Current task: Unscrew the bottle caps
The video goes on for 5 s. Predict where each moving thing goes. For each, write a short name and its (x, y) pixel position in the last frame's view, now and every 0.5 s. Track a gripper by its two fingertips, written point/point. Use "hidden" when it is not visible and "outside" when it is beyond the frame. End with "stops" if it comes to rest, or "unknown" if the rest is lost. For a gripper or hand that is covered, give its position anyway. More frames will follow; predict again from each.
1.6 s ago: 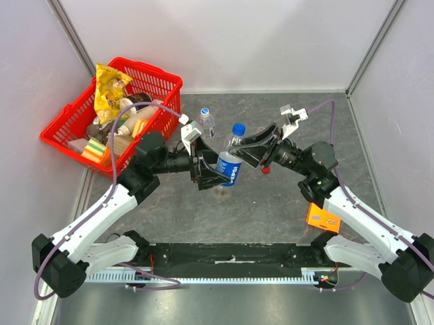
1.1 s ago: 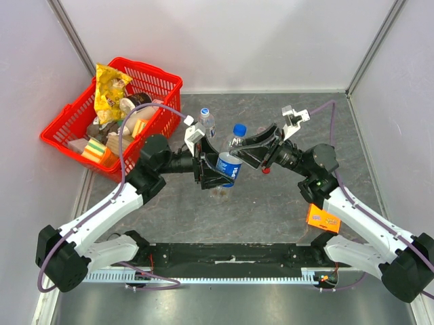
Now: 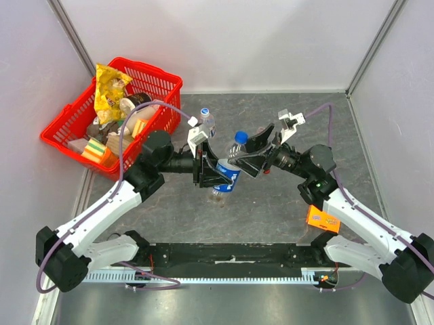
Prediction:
clear Pepsi bottle with blue label: (227, 171) (216, 185) (208, 197) (210, 200) (210, 195) (205, 191) (203, 190) (203, 191) stops
blue bottle cap: (241, 137) (233, 154) (228, 169) (233, 175) (234, 171) (230, 166) (228, 167) (227, 168) (227, 169) stops
robot's left gripper: (231, 173)/(232, 181) (216, 177)/(219, 186) (207, 198)/(211, 206) (210, 205)/(214, 212) (212, 185)/(217, 193) (204, 191)/(209, 200) (200, 187)/(206, 196) (200, 187)/(206, 196) (200, 188)/(206, 197) stops
robot's right gripper: (229, 158)/(233, 144) (235, 166)/(242, 150) (238, 189)/(248, 178) (239, 190)/(248, 181) (236, 176)/(246, 166) (234, 162)/(247, 154) (231, 168)/(240, 162) (228, 168)/(234, 165) (227, 168)/(231, 166) (227, 169)/(229, 168) (229, 172)/(231, 169)

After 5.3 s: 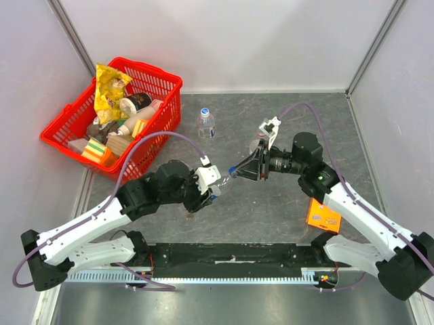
clear Pepsi bottle with blue label: (207, 194) (219, 205) (225, 214) (228, 216) (223, 210) (214, 197) (202, 192) stops
blue bottle cap: (233, 171) (245, 182) (253, 193) (256, 195) (245, 187) (235, 175) (226, 170) stops
robot's left gripper: (207, 192)/(212, 202) (220, 203)/(221, 214) (229, 216)/(227, 226) (232, 220)/(228, 229) (225, 209)/(224, 218) (212, 196)/(215, 204) (199, 191)/(203, 198) (196, 188)/(201, 195) (197, 190)/(201, 196) stops
robot's right gripper: (232, 173)/(234, 169) (244, 184)/(243, 177) (252, 194)/(250, 185) (256, 197)/(253, 187) (259, 196)/(257, 161) (246, 169)/(252, 145) (234, 163)/(245, 154) (228, 166)/(237, 163) (225, 166)/(230, 165) (225, 168)/(227, 167) (225, 168)/(228, 167)

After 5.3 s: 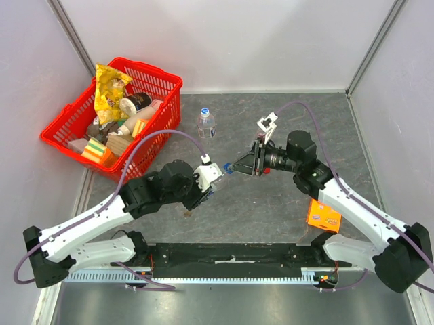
clear Pepsi bottle with blue label: (206, 192) (212, 203) (218, 214) (223, 224) (223, 224) (221, 218) (213, 202) (199, 185) (196, 186) stops
blue bottle cap: (229, 168) (236, 179) (244, 190) (251, 200) (252, 200) (247, 194) (233, 177) (217, 161) (214, 162) stops
robot's left gripper: (203, 191)/(207, 198) (212, 200)/(214, 207) (220, 215)/(220, 223) (227, 226)/(225, 233) (227, 226)/(225, 233) (224, 223)/(223, 230) (212, 201)/(215, 209) (197, 186)/(201, 192) (191, 186)/(196, 191) stops
robot's right gripper: (228, 167)/(230, 166) (235, 175)/(235, 170) (244, 189)/(243, 183) (254, 201)/(251, 193) (255, 203)/(251, 187) (259, 204)/(254, 170) (239, 175)/(243, 155) (227, 165)/(235, 153) (217, 159)/(223, 155) (212, 165)/(216, 162) (213, 165)/(216, 163)

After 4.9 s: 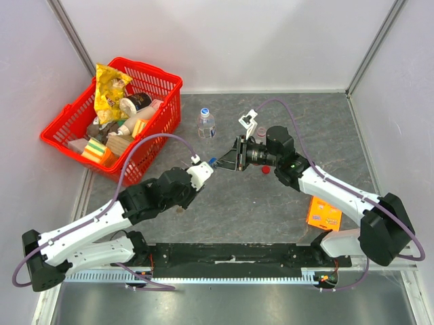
clear Pepsi bottle with blue label: (195, 188) (195, 188) (204, 196) (214, 211) (219, 222) (221, 225) (220, 223) (215, 210) (204, 193) (198, 188) (198, 188)
blue bottle cap: (214, 162) (214, 163) (220, 169) (231, 183) (240, 194) (243, 197) (243, 196) (234, 184) (221, 168) (217, 164) (216, 164)
robot's left gripper: (191, 187)/(196, 192) (192, 188)/(197, 193) (204, 196)/(207, 203) (214, 212)/(215, 219) (223, 225)/(221, 232) (224, 227)/(222, 234) (224, 228)/(222, 234) (216, 209)/(217, 217) (199, 190)/(203, 197) (194, 187)/(198, 193) (193, 187)/(198, 193)
robot's right gripper: (213, 164)/(216, 163) (214, 165)/(216, 164) (220, 172)/(222, 169) (231, 187)/(229, 180) (241, 198)/(238, 190) (243, 200)/(240, 191) (244, 202)/(236, 172) (237, 180)/(239, 155) (225, 164)/(234, 151) (216, 162)/(224, 156) (215, 163)/(218, 161)

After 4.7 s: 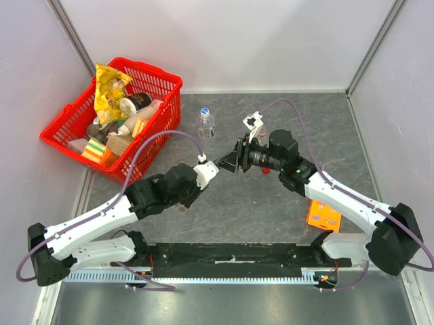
clear Pepsi bottle with blue label: (198, 188) (198, 188) (198, 188) (197, 188) (201, 192) (210, 209) (215, 225) (217, 227) (214, 218) (204, 200) (196, 189)
blue bottle cap: (216, 164) (216, 164) (216, 164) (216, 164) (218, 167) (226, 183) (236, 197) (239, 199) (232, 192) (219, 177) (209, 166)
robot's left gripper: (193, 187)/(198, 193) (193, 187)/(198, 193) (193, 187)/(198, 193) (192, 187)/(197, 193) (195, 191)/(199, 197) (210, 209)/(212, 216) (219, 229)/(218, 235) (221, 230)/(219, 237) (216, 221)/(216, 228) (204, 200)/(207, 206) (187, 183)/(192, 188)
robot's right gripper: (215, 163)/(221, 158) (215, 163)/(218, 161) (213, 164)/(218, 161) (213, 164)/(216, 162) (215, 166)/(217, 164) (225, 182)/(224, 176) (237, 200)/(234, 192) (238, 203)/(232, 185) (240, 197)/(236, 167) (231, 168)/(239, 148) (220, 161)/(229, 150)

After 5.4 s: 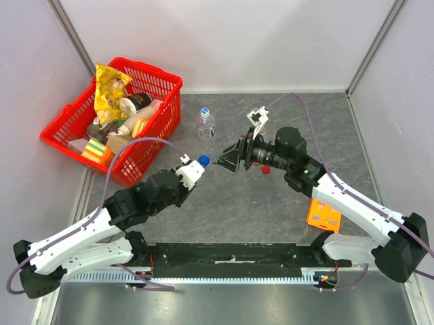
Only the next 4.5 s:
clear Pepsi bottle with blue label: (191, 184) (191, 185) (192, 185) (192, 186) (195, 189) (203, 202) (210, 218) (213, 229) (213, 224) (210, 212)
blue bottle cap: (203, 160) (204, 161) (205, 162) (206, 162) (209, 165) (216, 178) (225, 193) (230, 203) (233, 200) (234, 205)
robot's left gripper: (186, 182)/(191, 187) (186, 183)/(192, 188) (187, 183)/(192, 189) (188, 184)/(193, 189) (193, 187)/(197, 193) (203, 200)/(206, 206) (212, 219)/(213, 226) (218, 232)/(216, 239) (216, 225)/(215, 232) (210, 211)/(211, 218)
robot's right gripper: (213, 160)/(223, 152) (207, 161)/(215, 154) (203, 164)/(210, 158) (204, 163)/(206, 161) (207, 167)/(210, 163) (214, 179)/(215, 174) (223, 197)/(221, 190) (230, 209)/(226, 201) (228, 204)/(224, 191) (227, 193)/(227, 163)

